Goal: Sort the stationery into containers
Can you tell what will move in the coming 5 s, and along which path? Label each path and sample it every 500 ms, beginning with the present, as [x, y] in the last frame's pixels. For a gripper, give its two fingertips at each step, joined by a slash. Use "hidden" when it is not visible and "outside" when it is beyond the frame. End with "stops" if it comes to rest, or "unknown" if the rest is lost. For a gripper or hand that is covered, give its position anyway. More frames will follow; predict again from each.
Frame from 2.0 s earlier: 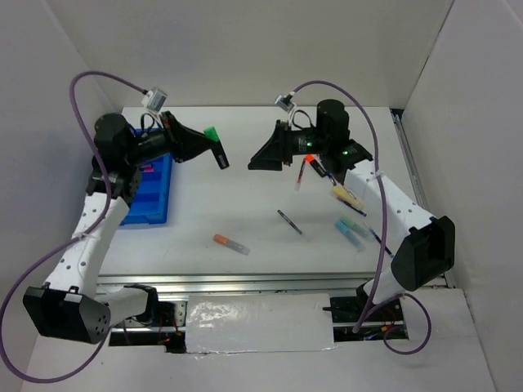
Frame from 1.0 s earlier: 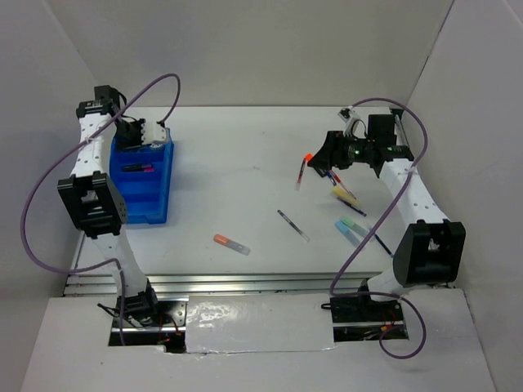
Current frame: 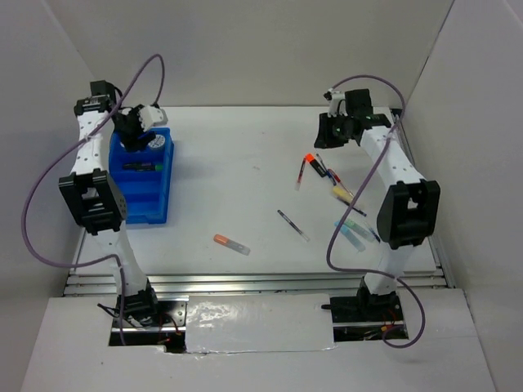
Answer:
black highlighter with orange cap: [315, 165] [315, 165] [314, 165] [314, 165] [308, 142] [274, 155] [253, 164] [246, 164] [225, 151] [167, 150] [139, 161]
robot's left gripper: [139, 132]/[145, 148] [155, 117]/[169, 134] [163, 132]/[176, 148] [162, 131]/[175, 148] [138, 110]/[156, 119] [192, 133]/[204, 138] [229, 152]/[238, 155] [240, 155]/[245, 156] [240, 153]/[243, 154] [158, 142]/[162, 149] [138, 149]/[139, 156]
robot's right gripper: [316, 146]/[320, 145] [314, 160]/[321, 158] [313, 165]/[320, 163] [311, 169]/[317, 167] [306, 150]/[313, 148] [271, 157]/[275, 155] [247, 169]/[248, 167] [243, 169]/[245, 167] [243, 170]/[246, 165] [278, 158]/[285, 153] [280, 164]/[289, 160]

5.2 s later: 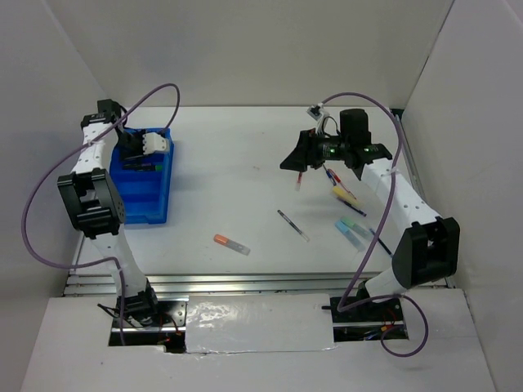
pastel orange highlighter: [231, 244] [231, 244] [231, 244] [231, 244] [230, 243] [221, 208] [206, 179] [186, 168] [166, 158] [128, 160] [134, 178]
robot's left gripper: [141, 153]/[141, 160] [143, 144]/[144, 161] [96, 100]/[124, 116] [118, 155]/[145, 159] [129, 175]/[153, 178] [161, 194]/[177, 193] [191, 186]/[204, 186] [200, 183]/[210, 182] [178, 157]/[183, 158] [123, 148]/[125, 153] [139, 176]/[140, 180]
robot's right gripper: [281, 165]/[290, 161] [286, 161]/[297, 158] [252, 205]/[262, 193] [241, 253]/[249, 239] [240, 247]/[242, 244] [241, 190]/[245, 188] [220, 199]/[223, 196] [210, 200]/[214, 197] [217, 198]/[229, 188] [266, 186]/[279, 179] [285, 176]/[299, 171]

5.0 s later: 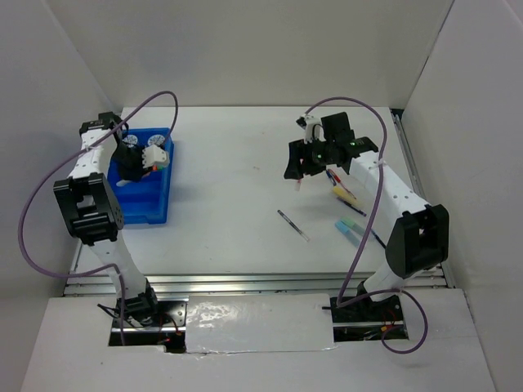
pastel orange highlighter: [134, 178] [143, 182] [145, 183] [145, 183] [145, 183] [145, 183] hidden hidden hidden hidden hidden
pastel blue highlighter: [349, 235] [349, 235] [349, 235] [349, 235] [349, 235] [309, 192] [262, 177] [255, 180] [247, 183] [206, 176] [159, 166]
robot's left gripper: [139, 176]/[140, 180] [140, 170]/[141, 181] [130, 141]/[137, 157] [143, 149]/[154, 167] [148, 150]/[159, 167] [158, 153]/[173, 159] [210, 162]/[223, 164] [228, 166]/[241, 165] [230, 164]/[245, 163] [244, 171]/[249, 171] [182, 144]/[187, 146]
robot's right gripper: [285, 176]/[299, 171] [306, 182]/[320, 177] [335, 224]/[345, 218] [346, 241]/[355, 235] [348, 240]/[355, 236] [314, 204]/[318, 200] [255, 182]/[259, 180] [245, 186]/[250, 183] [242, 187]/[247, 185] [240, 187]/[245, 185] [253, 181]/[267, 175]

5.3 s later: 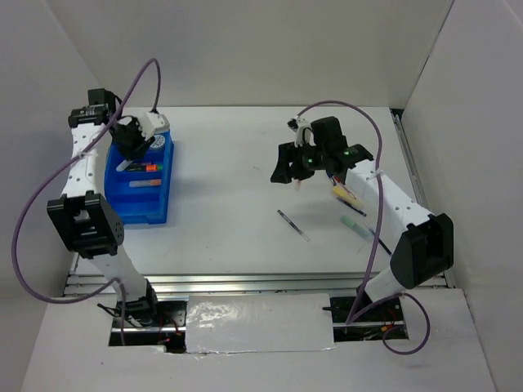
pastel blue highlighter: [131, 160] [130, 171] [135, 182] [143, 191] [143, 191] [143, 191] [143, 191] [143, 191] hidden hidden hidden
pastel green highlighter: [357, 229] [357, 229] [357, 229] [357, 229] [357, 229] [357, 229] [325, 194] [283, 175] [252, 181] [243, 185] [216, 176]
robot's left gripper: [143, 151]/[145, 156] [135, 171]/[135, 176] [146, 174]/[145, 187] [139, 144]/[144, 159] [151, 145]/[168, 158] [154, 147]/[171, 158] [155, 146]/[173, 158] [194, 156]/[211, 164] [215, 158]/[230, 158] [229, 163]/[243, 163] [239, 171]/[243, 172]
robot's right gripper: [271, 179]/[285, 175] [275, 183]/[288, 179] [284, 183]/[298, 179] [332, 197]/[341, 193] [356, 229]/[366, 223] [354, 232]/[363, 226] [345, 229]/[350, 225] [278, 167]/[282, 165] [244, 184]/[248, 181] [238, 188]/[243, 185] [237, 186]/[242, 183]

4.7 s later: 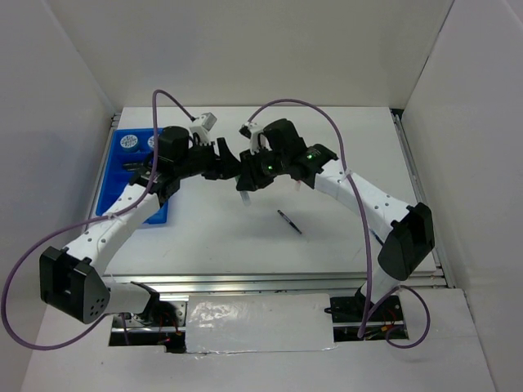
pastel green highlighter: [243, 185] [201, 171] [150, 175] [132, 175] [137, 184] [140, 188] stops
robot's left gripper: [234, 168]/[247, 168] [229, 168]/[233, 169] [151, 167]/[153, 173] [138, 169]/[137, 175] [142, 174]/[142, 182] [133, 124]/[137, 139] [158, 142]/[173, 163] [166, 148]/[181, 168] stops
robot's right gripper: [237, 187]/[242, 184] [233, 186]/[241, 181] [278, 182]/[290, 176] [286, 183]/[299, 178] [296, 182]/[311, 177] [331, 182]/[339, 179] [347, 191]/[353, 188] [346, 197]/[354, 191] [343, 199]/[350, 194] [341, 199]/[346, 194] [338, 200]/[344, 195]

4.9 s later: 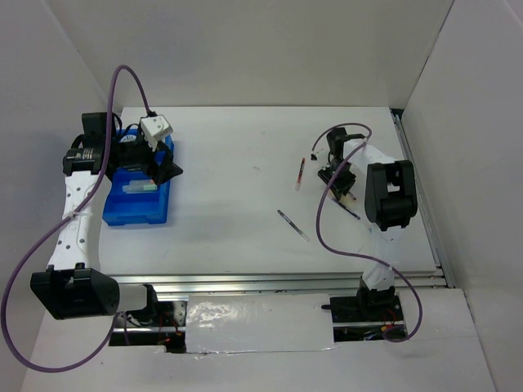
pastel yellow highlighter: [342, 198] [342, 198] [324, 177] [306, 156] [263, 158] [245, 155] [229, 151] [165, 141] [134, 169] [140, 175] [142, 187]
robot's left gripper: [169, 148]/[183, 169] [169, 148]/[184, 170] [169, 145]/[184, 166] [175, 136]/[194, 147] [215, 155]/[233, 163] [234, 166]/[251, 172] [235, 165]/[238, 166] [155, 146]/[157, 149] [123, 173]/[123, 177] [128, 177]/[128, 181] [123, 157]/[126, 174]
robot's right gripper: [338, 199]/[343, 195] [337, 199]/[344, 194] [337, 197]/[342, 194] [308, 157]/[313, 154] [257, 156]/[262, 156] [240, 153]/[245, 154] [234, 151]/[245, 154] [286, 136]/[301, 137] [300, 160]/[314, 159] [293, 187]/[306, 182] [294, 210]/[305, 204]

